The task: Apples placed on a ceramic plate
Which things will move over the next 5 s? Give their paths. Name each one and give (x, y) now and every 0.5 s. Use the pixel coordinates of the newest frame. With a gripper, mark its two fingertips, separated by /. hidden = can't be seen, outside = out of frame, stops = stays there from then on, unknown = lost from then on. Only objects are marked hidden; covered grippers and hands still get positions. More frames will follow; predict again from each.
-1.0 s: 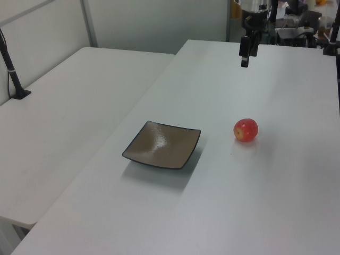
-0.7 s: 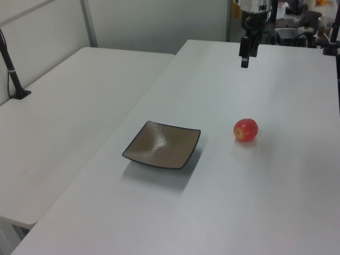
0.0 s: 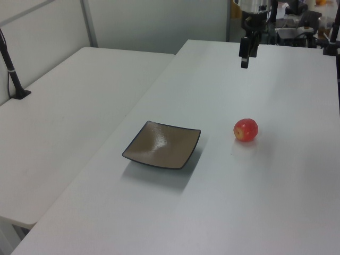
red apple: (246, 130) (246, 130) (246, 130) (246, 130) (246, 130) (246, 130) (246, 130) (246, 130) (246, 130) (241, 128) (225, 114)
gripper: (253, 58)/(244, 68) (251, 62)/(243, 72) (249, 78)/(242, 89) (247, 81)/(240, 92) (246, 81)/(241, 92) (243, 94)/(244, 107) (241, 103)/(251, 117) (242, 113)/(254, 127) (241, 120)/(253, 132) (238, 120)/(246, 130) (227, 104)/(232, 116)

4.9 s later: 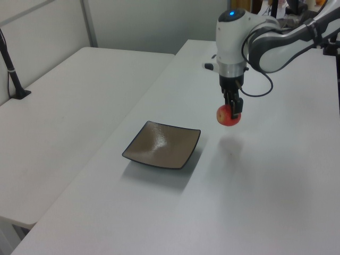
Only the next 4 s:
red apple: (228, 115) (203, 107) (185, 121) (159, 138) (164, 142) (170, 144) stops
gripper: (228, 107)/(234, 118) (206, 99)/(207, 111) (189, 116)/(186, 126) (185, 116)/(178, 132) (202, 112)/(194, 129) (243, 96)/(239, 114) (252, 64)/(243, 79) (253, 56)/(244, 67) (251, 65)/(243, 76)

